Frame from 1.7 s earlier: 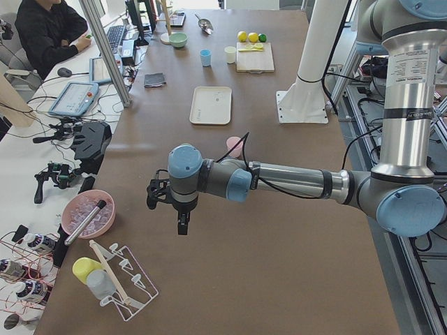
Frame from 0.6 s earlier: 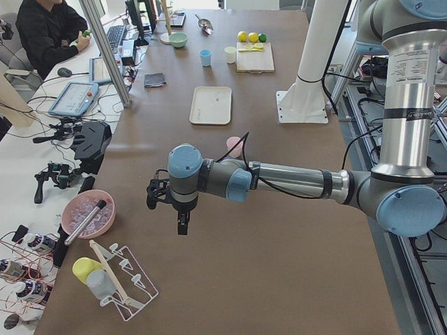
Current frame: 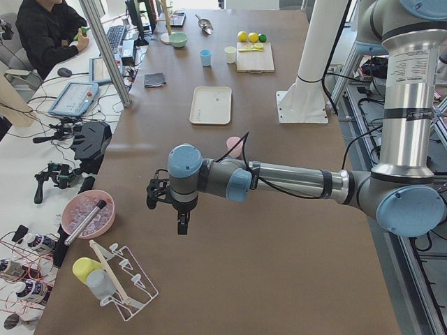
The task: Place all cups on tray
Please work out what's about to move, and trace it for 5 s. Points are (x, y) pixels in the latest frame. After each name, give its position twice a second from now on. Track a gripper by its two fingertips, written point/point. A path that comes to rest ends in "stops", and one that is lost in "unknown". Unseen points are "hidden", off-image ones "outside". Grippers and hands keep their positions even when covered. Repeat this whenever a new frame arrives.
robot's left gripper: (183, 230)/(186, 206) (183, 230)/(185, 206) (181, 228)/(184, 204) (172, 215)/(177, 192) (169, 203)/(175, 181) (169, 202)/(175, 180) (171, 198)/(176, 177) (171, 197)/(176, 176) (174, 195)/(179, 175) (187, 180)/(191, 160) (202, 161)/(205, 143)
robot's right gripper: (221, 8)/(222, 2) (221, 8)/(222, 2) (220, 8)/(222, 2) (217, 6)/(218, 1) (212, 12)/(213, 8) (211, 21)/(212, 17) (219, 33)/(219, 29) (226, 45)/(226, 40) (228, 51)/(229, 45) (230, 53)/(230, 47) (231, 54)/(231, 49)

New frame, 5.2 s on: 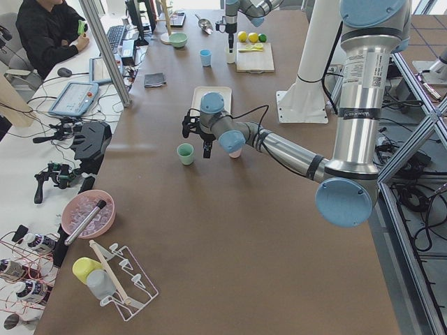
pink cup: (235, 147) (235, 147) (235, 147) (235, 147) (235, 147) (229, 137) (221, 125) (215, 115) (214, 109) (213, 103) (212, 104)
cream cup: (230, 54) (225, 51) (221, 48) (217, 48) (214, 49) hidden hidden hidden hidden hidden hidden
green handheld clamp: (81, 27) (84, 29) (87, 32) (89, 34) (90, 35) (90, 36) (90, 36) (88, 34) (84, 30) (80, 27) (78, 27)
robot's left gripper: (206, 156)/(208, 139) (210, 153)/(212, 136) (217, 152)/(219, 136) (225, 154)/(228, 139) (232, 158)/(234, 145) (232, 146)/(232, 146) (220, 131)/(220, 131) (215, 116)/(215, 116) (214, 111)/(214, 110) (213, 105)/(213, 105) (213, 105)/(213, 105)
robot's right gripper: (231, 54)/(231, 50) (230, 53)/(230, 52) (223, 45)/(223, 45) (216, 44)/(217, 44) (215, 49)/(215, 48) (216, 56)/(216, 56) (218, 67)/(218, 66) (216, 78)/(216, 78) (217, 85)/(217, 84) (213, 85)/(214, 81) (202, 64)/(205, 58)

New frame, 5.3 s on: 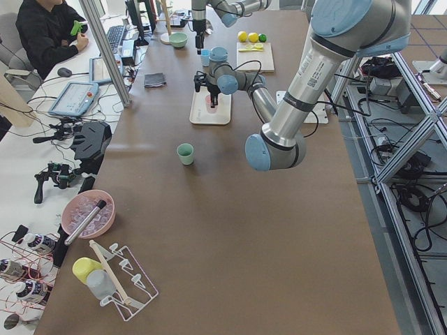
blue cup: (205, 58) (205, 58) (205, 58) (205, 58) hidden hidden (203, 59) (201, 56) (197, 50) (194, 53) (191, 57)
robot's left gripper: (213, 110)/(213, 109) (218, 113)/(218, 112) (217, 113)/(216, 105) (209, 111)/(209, 99) (202, 110)/(203, 99) (201, 110)/(201, 99) (186, 116)/(188, 105) (166, 141)/(172, 129) (167, 160)/(172, 147) (177, 163)/(181, 151) (183, 161)/(185, 156)
robot's right gripper: (199, 52)/(201, 45) (196, 42)/(198, 35) (195, 42)/(197, 35) (195, 49)/(197, 41) (202, 50)/(203, 43) (205, 56)/(205, 49) (204, 56)/(204, 55) (201, 53)/(201, 53) (197, 48)/(197, 47) (194, 48)/(194, 48) (191, 52)/(191, 51)

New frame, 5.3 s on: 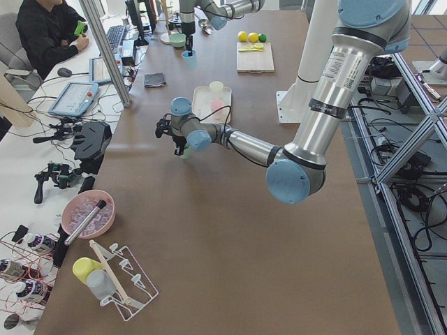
green cup: (184, 148) (187, 133) (190, 117) (194, 102) (197, 103) (199, 105) (201, 107) hidden hidden (201, 107) (201, 107)
blue cup: (189, 59) hidden hidden hidden hidden hidden hidden hidden (200, 89) stops
robot's left gripper: (181, 154)/(181, 153) (174, 128)/(174, 128) (184, 111)/(184, 111) (194, 106)/(194, 105) (202, 108)/(202, 108) (201, 112)/(201, 111) (195, 110)/(196, 100) (179, 122)/(183, 108) (173, 153)/(178, 137) (170, 189)/(177, 171) (176, 217)/(182, 195)
robot's right gripper: (191, 58)/(191, 57) (197, 70)/(197, 70) (198, 81)/(198, 81) (200, 84)/(200, 84) (194, 79)/(196, 74) (188, 68)/(192, 62) (187, 55)/(190, 50) (189, 35)/(190, 29) (197, 28)/(197, 21) (202, 17)/(204, 11) (213, 6)/outside

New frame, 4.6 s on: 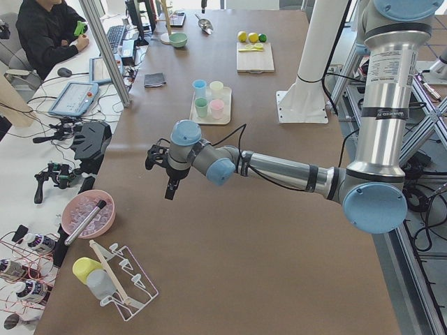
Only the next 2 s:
robot's left gripper: (170, 197)/(177, 178) (179, 222)/(186, 199) (186, 230)/(191, 206) (191, 229)/(194, 206) (192, 231)/(195, 207)
robot's right gripper: (204, 14)/(206, 8) (216, 5)/outside (222, 6)/outside stops

